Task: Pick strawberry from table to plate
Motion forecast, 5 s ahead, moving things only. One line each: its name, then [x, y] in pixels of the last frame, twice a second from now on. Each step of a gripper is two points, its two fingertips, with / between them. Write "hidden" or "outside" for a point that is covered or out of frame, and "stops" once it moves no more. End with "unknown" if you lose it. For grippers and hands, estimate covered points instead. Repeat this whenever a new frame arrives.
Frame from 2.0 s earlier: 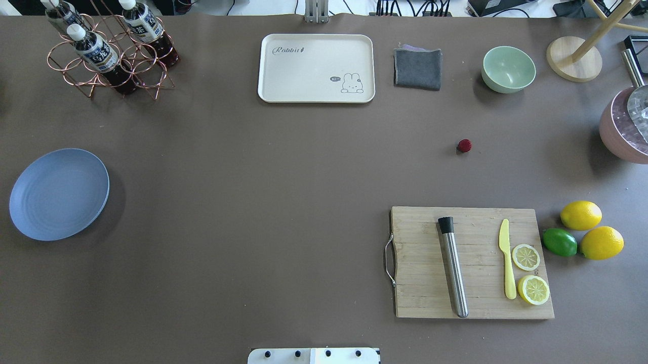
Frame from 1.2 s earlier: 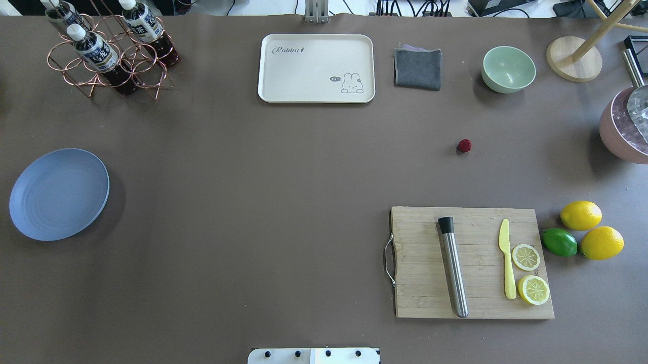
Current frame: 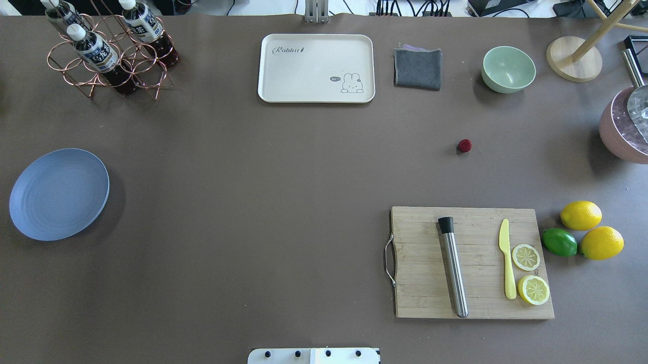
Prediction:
robot's left gripper: outside outside outside outside outside outside outside outside outside/[28, 162] [10, 174]/[38, 176] [23, 178]/[34, 179]
robot's right gripper: outside outside outside outside outside [642, 99]/outside [591, 100]/[625, 102] [564, 96]/[600, 99] [543, 99]/[579, 102] stops

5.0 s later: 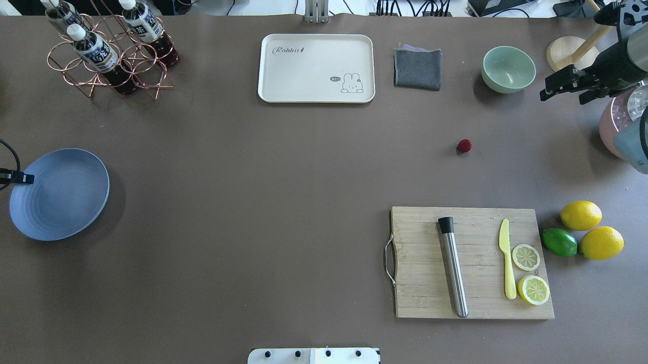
blue plate: [60, 194] [79, 192] [89, 165] [145, 154] [187, 146] [234, 161] [283, 176] [300, 183] [302, 186] [302, 188] [306, 202]
robot's left gripper: [25, 178]/[33, 179] [40, 186]/[43, 186] [46, 164]/[48, 164] [75, 144]/[77, 144] [155, 156]/[157, 155] [224, 171]/[226, 170] [246, 192]/[248, 191] [250, 198]/[252, 197] [251, 200]/[252, 199] [252, 201]/[253, 200] [254, 211]/[255, 210]
robot's right gripper: [542, 97]/[579, 100] [542, 97]/[579, 99] [539, 99]/[576, 101] [523, 109]/[559, 109] [482, 127]/[517, 126] [461, 136]/[497, 135] [455, 138]/[489, 137] [446, 146]/[479, 145] [447, 148]/[471, 147] [451, 145]/[474, 145] [456, 144]/[467, 143]

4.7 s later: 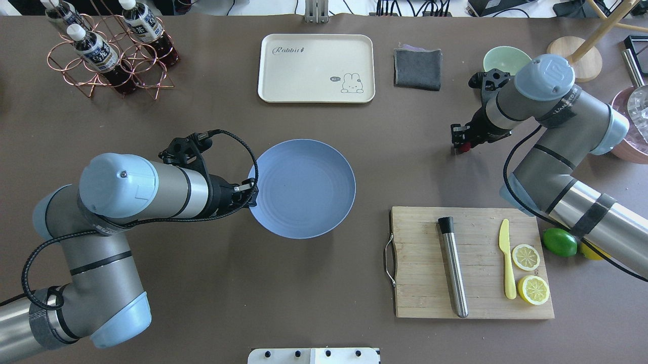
blue plate: [302, 189] [311, 215] [315, 225] stops
red strawberry: [464, 146] [463, 143] [463, 137] [457, 130] [446, 129] [408, 155] [368, 186] [350, 206] hidden hidden hidden
robot's left gripper: [251, 202]/[253, 202] [261, 226]/[262, 225] [267, 235]/[269, 234] [252, 222]/[276, 213] [200, 170]/[236, 169] [136, 128]/[173, 134] [63, 117]/[101, 124] outside/[13, 138] outside outside outside
robot's right gripper: [453, 145]/[471, 144] [456, 142]/[467, 142] [456, 135]/[467, 135] [451, 129]/[463, 129] [435, 129]/[448, 130] [401, 153]/[413, 153] [360, 180]/[374, 180] [334, 219]/[348, 218] [318, 230]/[331, 229] [316, 224]/[329, 223] [313, 223]/[326, 222]

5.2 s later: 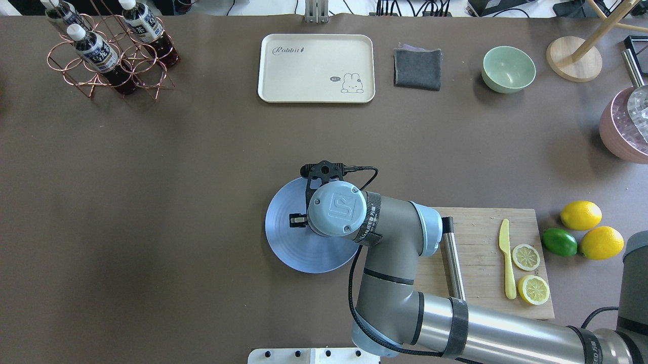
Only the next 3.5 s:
robot's right gripper: [312, 222]/[325, 221] [297, 219]/[328, 218] [313, 194]/[353, 195] [421, 143]/[461, 141] [555, 123]/[595, 117] outside outside outside

